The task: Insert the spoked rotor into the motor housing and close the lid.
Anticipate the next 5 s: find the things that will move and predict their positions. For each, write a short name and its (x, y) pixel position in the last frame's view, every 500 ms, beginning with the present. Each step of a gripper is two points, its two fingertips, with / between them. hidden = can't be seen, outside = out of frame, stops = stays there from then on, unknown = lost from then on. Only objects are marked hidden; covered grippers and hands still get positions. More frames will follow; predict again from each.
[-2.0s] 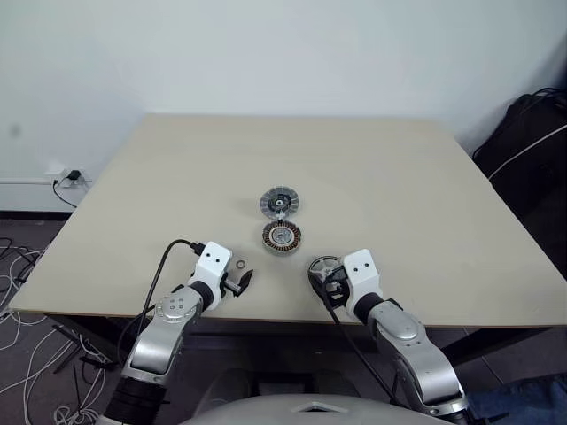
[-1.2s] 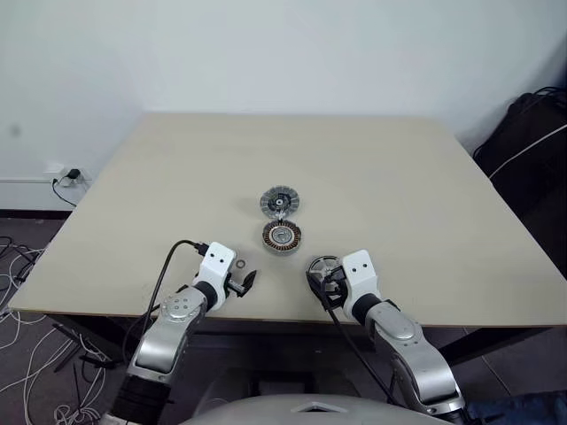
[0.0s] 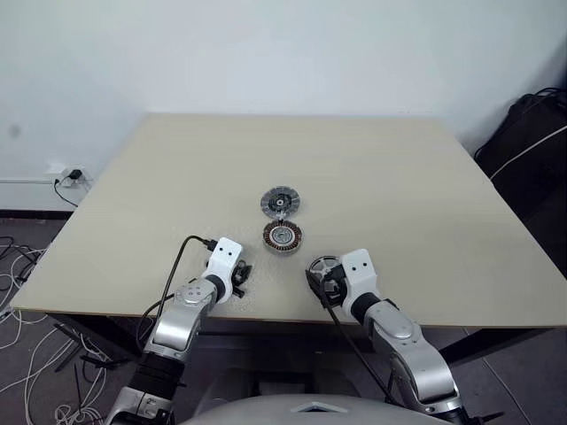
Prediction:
small metal bearing ring: (241, 264) (242, 264) (260, 233) hidden hidden hidden (281, 235) (280, 235) stops
left gripper: (235, 261)/(251, 267) (239, 261)/(247, 264) (257, 230)/(266, 233) (274, 227)/(282, 230) (275, 232)/(284, 235) (270, 227)/(281, 230) (265, 222)/(279, 225) (255, 230)/(272, 234) (249, 246)/(266, 250) (243, 261)/(260, 267) (243, 261)/(260, 267)
right gripper: (306, 270)/(330, 263) (306, 270)/(330, 263) (305, 270)/(330, 262) (305, 270)/(331, 263) (305, 272)/(331, 265) (304, 270)/(330, 264) (303, 269)/(330, 263) (296, 259)/(318, 253) (286, 246)/(301, 240) (277, 233)/(283, 227) (276, 234)/(281, 228)

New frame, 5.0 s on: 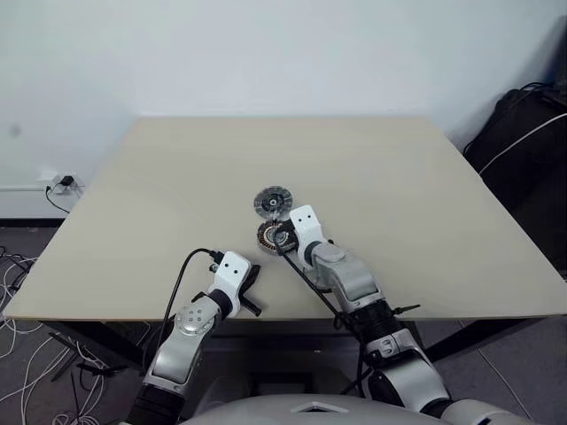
right gripper: (276, 234)/(281, 228) (268, 233)/(275, 228) (266, 232)/(272, 226) (263, 230)/(269, 223) (271, 228)/(278, 222) (269, 233)/(275, 227) (267, 234)/(273, 229) (265, 233)/(272, 228) (264, 232)/(270, 227) (265, 233)/(271, 228) (268, 236)/(275, 231)

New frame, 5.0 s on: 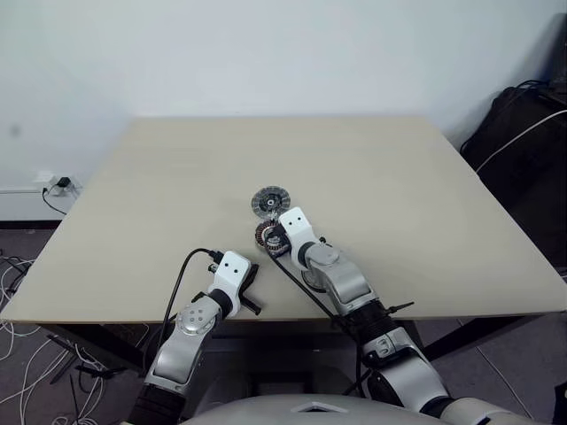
spoked rotor: (321, 274) (322, 274) (324, 274) (324, 274) (324, 274) (324, 274) (325, 272) (325, 271) (326, 268) (331, 262) (342, 258)
right gripper: (268, 236)/(275, 231) (277, 219)/(284, 213) (344, 243)/(353, 240) (361, 262)/(363, 257) (344, 268)/(341, 257) (338, 276)/(336, 266) (335, 279)/(333, 270) (333, 282)/(331, 274) (331, 281)/(328, 272) (330, 275)/(327, 264) (334, 272)/(332, 263)

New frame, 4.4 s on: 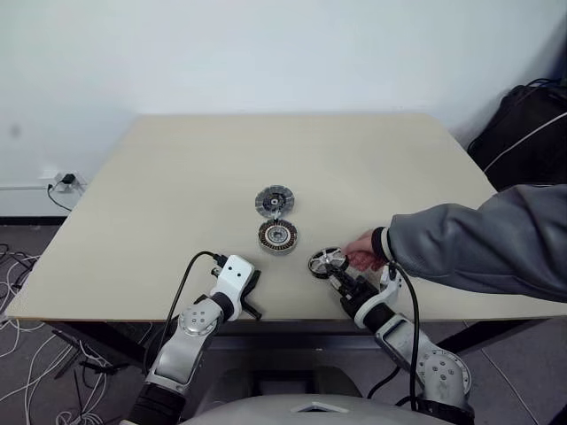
spoked rotor: (329, 263) (339, 259) (350, 255) (359, 251) (359, 251) (359, 251) (358, 250) (345, 237) (325, 226) (296, 226) (276, 216)
left gripper: (244, 266)/(260, 271) (244, 266)/(260, 271) (244, 266)/(260, 271) (244, 266)/(260, 271) (243, 265)/(260, 271) (243, 265)/(259, 270) (243, 265)/(259, 270) (242, 265)/(258, 270) (241, 265)/(258, 270) (235, 268)/(253, 272) (230, 269)/(248, 274)
right gripper: (329, 275)/(326, 265) (333, 273)/(331, 263) (337, 270)/(336, 262) (344, 267)/(343, 260) (350, 265)/(350, 257) (357, 263)/(357, 255) (363, 263)/(364, 255) (352, 252)/(353, 244) (334, 243)/(334, 234) (307, 241)/(306, 232) (289, 232)/(286, 223)

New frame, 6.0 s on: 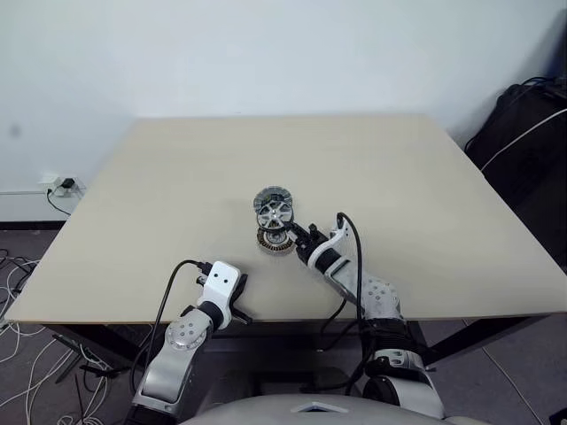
spoked rotor: (275, 216) (274, 223) (274, 227) (275, 234) stops
right gripper: (287, 231)/(284, 222) (286, 236)/(283, 227) (287, 239)/(284, 230) (286, 239)/(284, 229) (290, 240)/(284, 228) (278, 241)/(289, 231) (272, 245)/(285, 235) (267, 236)/(277, 228) (264, 234)/(274, 226) (270, 247)/(274, 227) (273, 251)/(276, 226)

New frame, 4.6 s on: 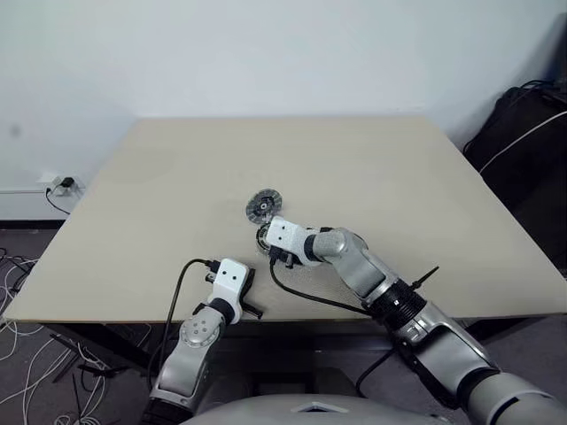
spoked rotor: (275, 237) (275, 237) (277, 237) (278, 236) (293, 246) (307, 256) (310, 258) (308, 260) (310, 260) (313, 260) (308, 258)
motor housing with copper coils: (276, 240) (276, 240) (277, 239) (279, 238) (293, 248) (307, 258) (310, 260) (308, 262) (310, 263) (313, 263) (308, 260)
round finned motor lid: (264, 206) (266, 206) (269, 205) (274, 205) (303, 219) (332, 233) (341, 236) (338, 236) (338, 237) (342, 237) (336, 237)
left gripper: (237, 266)/(254, 269) (237, 264)/(255, 267) (238, 264)/(256, 266) (239, 263)/(257, 266) (244, 264)/(261, 267) stops
right gripper: (271, 250)/(275, 228) (274, 251)/(277, 226) (276, 251)/(279, 225) (277, 251)/(281, 225) (286, 258)/(297, 235) (295, 264)/(313, 245) (299, 267)/(316, 247) (304, 273)/(312, 248) (309, 277)/(313, 249) (313, 278)/(316, 251) (312, 282)/(315, 250)

